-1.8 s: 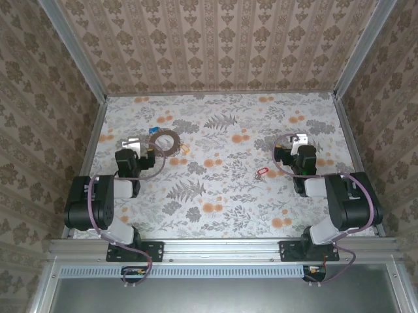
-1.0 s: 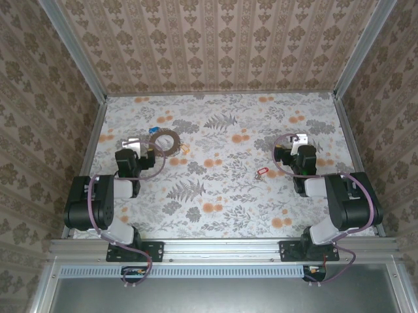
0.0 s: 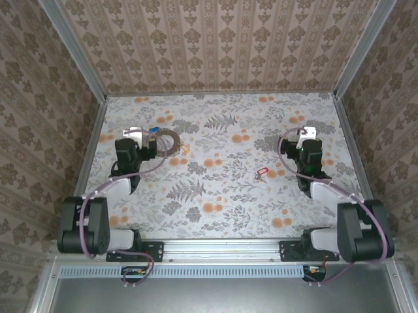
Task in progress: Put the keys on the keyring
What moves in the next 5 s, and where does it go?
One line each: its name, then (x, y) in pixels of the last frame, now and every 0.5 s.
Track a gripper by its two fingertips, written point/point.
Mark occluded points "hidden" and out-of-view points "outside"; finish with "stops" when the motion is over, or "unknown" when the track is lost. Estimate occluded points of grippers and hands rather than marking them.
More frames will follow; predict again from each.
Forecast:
large metal keyring disc with tags: (165, 142) (165, 142) (165, 142) (165, 142) (165, 142) (166, 143) (167, 143) (167, 143) (167, 143) (179, 160) (194, 178)
robot's left gripper: (126, 140)/(150, 140) (131, 131)/(154, 128) (134, 138)/(155, 134) (141, 145)/(160, 141) (143, 147)/(162, 143) (154, 155)/(173, 152) (175, 167)/(194, 164) (161, 137)/(181, 135) (169, 148)/(188, 148) (179, 157)/(198, 159) (207, 189)/(226, 193)
robot's right gripper: (284, 137)/(308, 139) (267, 135)/(289, 135) (236, 142)/(256, 138) (239, 137)/(259, 132) (242, 136)/(262, 132) (243, 139)/(263, 135) (246, 143)/(266, 139) (244, 146)/(263, 142) (243, 147)/(263, 143) (246, 146)/(265, 142) (248, 154)/(268, 150)

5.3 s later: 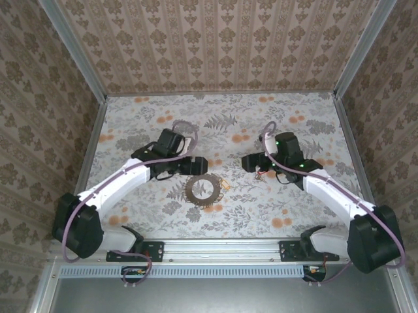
large metal keyring disc with tags: (203, 190) (203, 190) (203, 190) (203, 190) (203, 190) (203, 190) (203, 190) (202, 190) (206, 199) (209, 196) (213, 193)
robot's left gripper: (188, 168)/(206, 168) (191, 171)/(202, 173) (202, 180)/(210, 184) (203, 182)/(209, 186) (192, 180)/(199, 183) (190, 177)/(197, 179) (189, 175)/(196, 177) (189, 174)/(196, 177) (189, 174)/(196, 177) (188, 173)/(195, 176) (187, 159)/(193, 163)
robot's right gripper: (243, 160)/(260, 156) (231, 182)/(239, 179) (228, 187)/(237, 184) (231, 186)/(239, 184) (219, 188)/(224, 186) (219, 191)/(223, 189) (217, 189)/(222, 187) (219, 188)/(222, 187) (220, 188)/(222, 187) (221, 183)/(221, 183) (221, 178)/(221, 178)

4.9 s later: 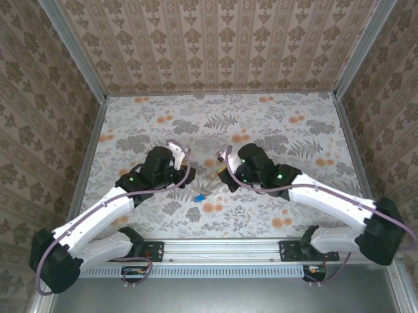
large metal keyring disc with tags: (209, 186) (221, 210) (213, 208) (211, 206) (212, 205) (214, 198) (214, 190) (215, 191) (218, 200) (218, 194) (218, 194)
robot's left gripper: (187, 167)/(194, 170) (196, 165)/(200, 169) (204, 179)/(206, 185) (208, 183)/(209, 190) (213, 181)/(214, 187) (214, 184)/(214, 184) (211, 184)/(211, 184) (212, 186)/(212, 186) (215, 184)/(215, 184) (215, 184)/(215, 184) (217, 182)/(218, 185)
robot's right gripper: (218, 173)/(218, 173) (224, 189)/(224, 188) (219, 189)/(219, 188) (216, 183)/(216, 182) (215, 185)/(215, 184) (216, 184)/(216, 183) (228, 184)/(229, 172) (223, 186)/(223, 177) (219, 186)/(219, 179) (219, 184)/(219, 183) (219, 184)/(219, 183)

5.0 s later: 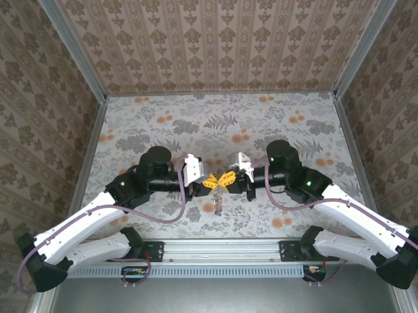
large metal keyring disc with tags: (218, 194) (219, 200) (209, 189) (207, 186) (208, 187) (208, 188) (205, 182) (206, 184) (211, 187) stops
key with red tag: hidden hidden hidden hidden hidden (261, 173) (261, 174) (262, 178) hidden (219, 178) (217, 182)
robot's left gripper: (217, 183)/(217, 185) (216, 183)/(216, 183) (209, 184)/(209, 184) (204, 176)/(204, 176) (203, 174)/(203, 174) (204, 174)/(204, 174) (205, 174)/(205, 174) (205, 174)/(205, 174) (207, 174)/(207, 174) (209, 176)/(209, 176) (211, 181)/(211, 181)
robot's right gripper: (218, 184)/(219, 184) (221, 190)/(223, 172) (253, 165)/(268, 160) (255, 178)/(267, 175) (252, 172)/(260, 169) (253, 173)/(259, 170) (254, 173)/(259, 171) (258, 173)/(259, 172) (251, 171)/(251, 171) (228, 172)/(228, 171) (220, 176)/(220, 176)

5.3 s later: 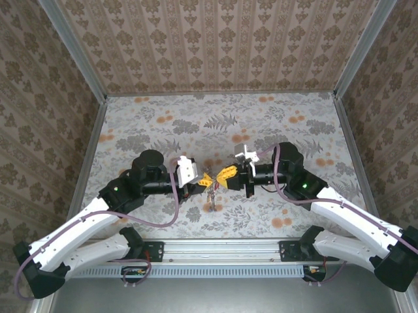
large metal keyring disc with tags: (211, 190) (213, 193) (214, 193) (211, 187) (210, 190) (212, 201) (213, 198) (213, 195) stops
key with red tag: (216, 185) (215, 186) (215, 186) (215, 185) (214, 185) (211, 195) (211, 198) (212, 196) stops
robot's left gripper: (212, 182)/(212, 182) (212, 183)/(212, 183) (211, 183)/(211, 183) (210, 182)/(210, 182) (209, 182)/(209, 182) (209, 185)/(209, 185) (210, 186)/(210, 186) (211, 184)/(211, 184) (206, 174)/(208, 180) (210, 178)/(211, 183) (212, 184)/(212, 184)
robot's right gripper: (217, 179)/(217, 178) (216, 180)/(216, 179) (215, 177)/(215, 177) (215, 176)/(215, 176) (215, 179)/(215, 173) (221, 181)/(222, 168) (216, 190)/(215, 180) (213, 184)/(213, 184) (215, 178)/(215, 178) (216, 183)/(216, 182) (216, 184)/(216, 183)

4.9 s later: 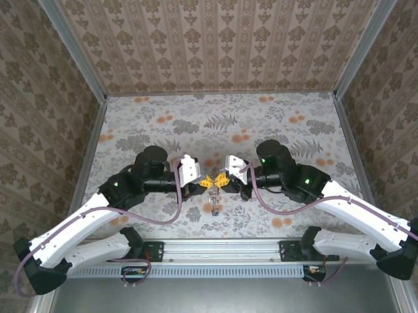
robot's right gripper: (216, 183)/(216, 183) (214, 187)/(215, 181) (216, 188)/(216, 183) (218, 187)/(218, 186) (217, 187)/(217, 186) (217, 187)/(217, 186) (217, 188)/(217, 183) stops

